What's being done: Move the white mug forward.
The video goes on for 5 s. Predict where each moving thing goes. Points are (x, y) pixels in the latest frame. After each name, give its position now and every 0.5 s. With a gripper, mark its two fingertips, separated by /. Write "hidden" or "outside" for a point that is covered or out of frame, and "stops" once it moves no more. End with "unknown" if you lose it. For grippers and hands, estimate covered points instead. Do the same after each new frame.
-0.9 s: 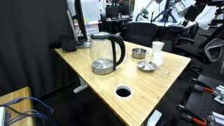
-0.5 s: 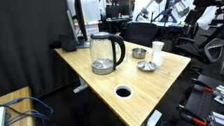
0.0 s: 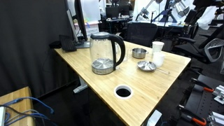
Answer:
black robot gripper: (184, 27)/(187, 28) (180, 27)/(182, 26) (176, 27)/(180, 26) (172, 27)/(179, 26) (167, 30)/(178, 30) (166, 33)/(177, 33) (166, 39)/(177, 40) (165, 45)/(177, 45) (163, 48)/(176, 49) (162, 51)/(176, 52) (162, 53)/(174, 54)

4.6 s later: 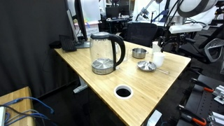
white mug: (159, 59) (159, 59) (159, 59) (159, 59) (161, 58) (163, 55) (164, 58) (163, 68) (165, 81) (162, 83) (154, 77)
black robot gripper: (162, 52)/(176, 53) (162, 53)/(173, 54) (162, 54)/(171, 56) (163, 55)/(168, 57) (165, 54)/(167, 56) (167, 51)/(170, 52) (167, 54)/(170, 55) (166, 63)/(167, 63) (166, 75)/(168, 76) (162, 77)/(163, 79) (154, 72)/(155, 73)

